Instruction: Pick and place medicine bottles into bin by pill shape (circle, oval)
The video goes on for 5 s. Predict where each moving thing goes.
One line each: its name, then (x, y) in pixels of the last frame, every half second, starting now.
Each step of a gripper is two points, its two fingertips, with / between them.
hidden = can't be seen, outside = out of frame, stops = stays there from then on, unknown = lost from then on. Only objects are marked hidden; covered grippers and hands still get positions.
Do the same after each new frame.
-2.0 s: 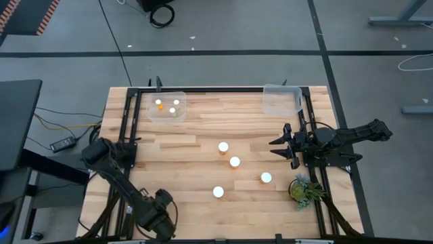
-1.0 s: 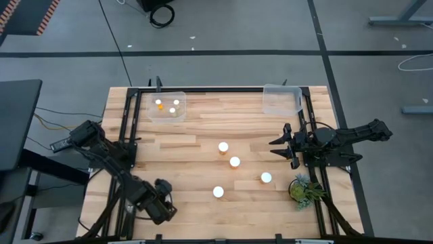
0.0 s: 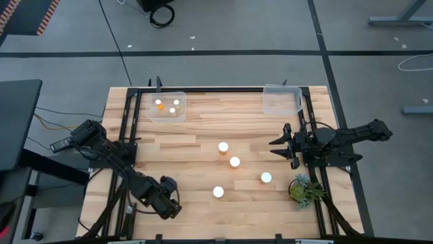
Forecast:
robot's left gripper: (166, 200)/(173, 206) (168, 199)/(174, 205) (169, 200)/(173, 203) (175, 193)/(178, 196) (182, 172)/(184, 176) (187, 147)/(189, 151) (182, 123)/(184, 127) (174, 110)/(177, 114) (165, 104)/(169, 107) (156, 111)/(159, 114) (157, 110)/(161, 112)

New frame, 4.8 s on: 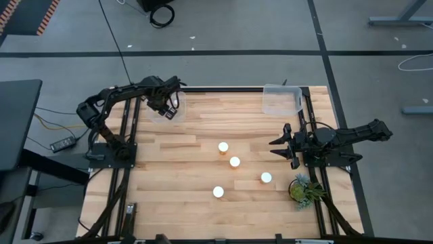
robot's left gripper: (157, 109)/(160, 112) (158, 110)/(162, 112) (161, 110)/(165, 112) (162, 112)/(166, 113) (161, 112)/(166, 114) (160, 111)/(166, 114) (158, 106)/(165, 110) (173, 114)/(177, 119) (187, 125)/(188, 129) (184, 128)/(184, 130) (181, 131)/(181, 132)

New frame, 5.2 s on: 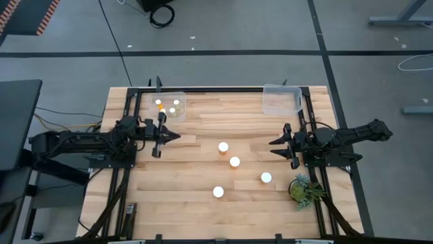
robot's left gripper: (181, 136)/(181, 136) (180, 141)/(180, 141) (176, 143)/(176, 143) (175, 146)/(175, 146) (167, 143)/(167, 143) (167, 149)/(167, 149) stops
robot's right gripper: (270, 151)/(269, 144) (270, 150)/(269, 143) (273, 147)/(271, 139) (266, 141)/(266, 134) (246, 142)/(247, 135) (237, 148)/(238, 141) (240, 159)/(240, 152) (235, 169)/(236, 157) (232, 171)/(232, 157) (231, 170)/(232, 156) (235, 167)/(236, 154)

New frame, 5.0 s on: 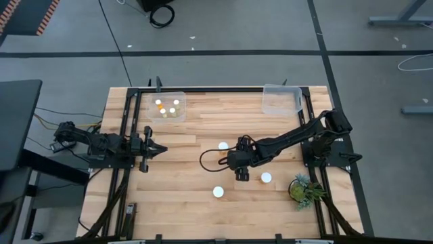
orange pill bottle with white cap: hidden hidden hidden hidden hidden hidden (248, 120) hidden hidden hidden (283, 95)
robot's right gripper: (235, 167)/(236, 154) (234, 167)/(235, 156) (234, 168)/(235, 158) (236, 166)/(236, 156) (240, 156)/(241, 146) (243, 136)/(246, 126) (251, 113)/(256, 105) (263, 96)/(269, 90) (272, 89)/(279, 83) (276, 91)/(284, 86) (279, 95)/(286, 90)

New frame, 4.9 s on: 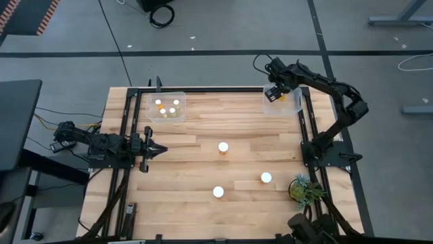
orange pill bottle with white cap: (282, 95) (286, 96) (281, 97) (276, 98) (271, 100) (271, 100) (271, 100) (270, 100) (269, 100) hidden hidden
robot's right gripper: (277, 94)/(285, 89) (281, 96)/(289, 91) (277, 99)/(285, 94) (267, 98)/(273, 92) (267, 98)/(273, 92) (267, 98)/(273, 92) (266, 98)/(274, 91) (266, 98)/(273, 91) (267, 93)/(275, 86) (250, 108)/(255, 99) (242, 130)/(245, 118)

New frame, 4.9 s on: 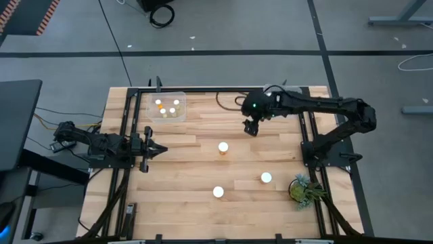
robot's right gripper: (243, 124)/(247, 113) (235, 150)/(237, 138) (222, 153)/(225, 141) (212, 147)/(215, 135) (215, 150)/(218, 137) (217, 153)/(221, 141) (221, 153)/(224, 143) (223, 151)/(225, 143) (226, 142)/(229, 133) (228, 134)/(231, 126) (236, 119)/(240, 111)

